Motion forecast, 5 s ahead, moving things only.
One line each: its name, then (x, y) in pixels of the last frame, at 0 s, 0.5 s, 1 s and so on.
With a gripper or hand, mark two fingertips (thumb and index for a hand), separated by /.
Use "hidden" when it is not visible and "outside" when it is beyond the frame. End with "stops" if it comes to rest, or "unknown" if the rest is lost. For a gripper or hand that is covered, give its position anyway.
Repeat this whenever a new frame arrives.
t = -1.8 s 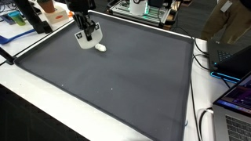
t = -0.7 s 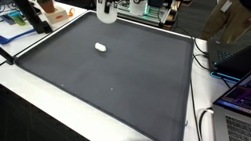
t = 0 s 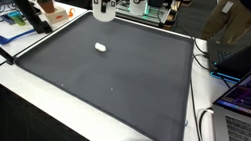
white plastic dough scraper: (104, 9) (112, 8) (109, 6) (104, 5) (102, 4) (103, 5) (113, 6) (120, 4) (127, 3) (133, 1) (131, 1)
human hand: outside outside outside outside outside outside outside outside outside (216, 11)/(215, 16) (175, 7)/(173, 11)
gripper: (103, 12)/(103, 12) (111, 11)/(112, 11) (108, 10)/(108, 10) (98, 7)/(98, 7) (99, 7)/(99, 8) (101, 8)/(101, 8) (112, 10)/(113, 10) (113, 7)/(114, 8) (121, 9)/(122, 9) (132, 2)/(133, 2) outside

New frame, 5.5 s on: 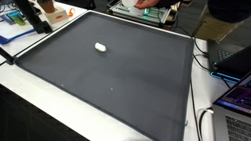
gripper: outside outside outside (101, 7)/(115, 12) (98, 9)/(112, 13) (101, 15)/(116, 19) (100, 23)/(114, 27) (99, 25)/(113, 29) (96, 21)/(109, 26) (98, 16)/(111, 23) (97, 16)/(110, 23)

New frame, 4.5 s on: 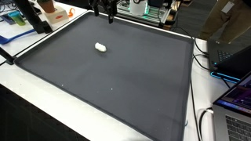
gripper: (97, 16)/(110, 23) (97, 17)/(110, 23) (94, 15)/(107, 21) (93, 18)/(106, 25) (86, 26)/(99, 34) (87, 26)/(100, 34) (87, 29)/(102, 36) (86, 37)/(100, 45) (85, 42)/(98, 49) (87, 40)/(100, 47) (87, 43)/(100, 50)

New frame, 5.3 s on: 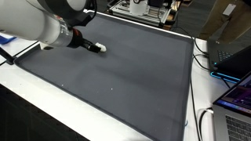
gripper: (86, 42)/(99, 49) (78, 31)/(90, 39) (78, 34)/(89, 42) (84, 34)/(96, 40) (85, 32)/(98, 37) (85, 37)/(97, 42) (89, 34)/(100, 39) (95, 27)/(107, 30) (93, 27)/(104, 30) (98, 21)/(110, 24) (100, 18)/(114, 20)

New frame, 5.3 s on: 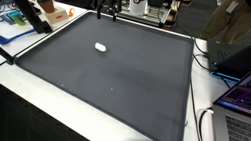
human hand: outside outside outside outside outside outside outside (166, 0)/(164, 1) (132, 0)/(128, 1) (140, 0)/(137, 1) (147, 1)/(144, 2)
gripper: (100, 20)/(114, 22) (100, 20)/(115, 22) (104, 20)/(116, 23) (111, 1)/(127, 2) (116, 4)/(130, 4) outside outside outside outside outside outside

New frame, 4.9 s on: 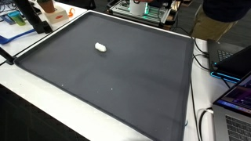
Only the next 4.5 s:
white plastic dough scraper: hidden hidden (127, 0) (122, 3) (115, 7) (101, 13) (101, 17) (104, 22) (105, 31) (103, 36)
human hand: (138, 0)/(135, 1) (204, 6)/(205, 10) (241, 3)/(243, 7) outside outside outside outside outside outside outside
gripper: outside outside outside (122, 4)/(123, 4) (117, 7)/(117, 7) (104, 14)/(104, 14) (103, 17)/(104, 17) (107, 23)/(107, 23) (107, 31)/(108, 31) (106, 36)/(106, 36)

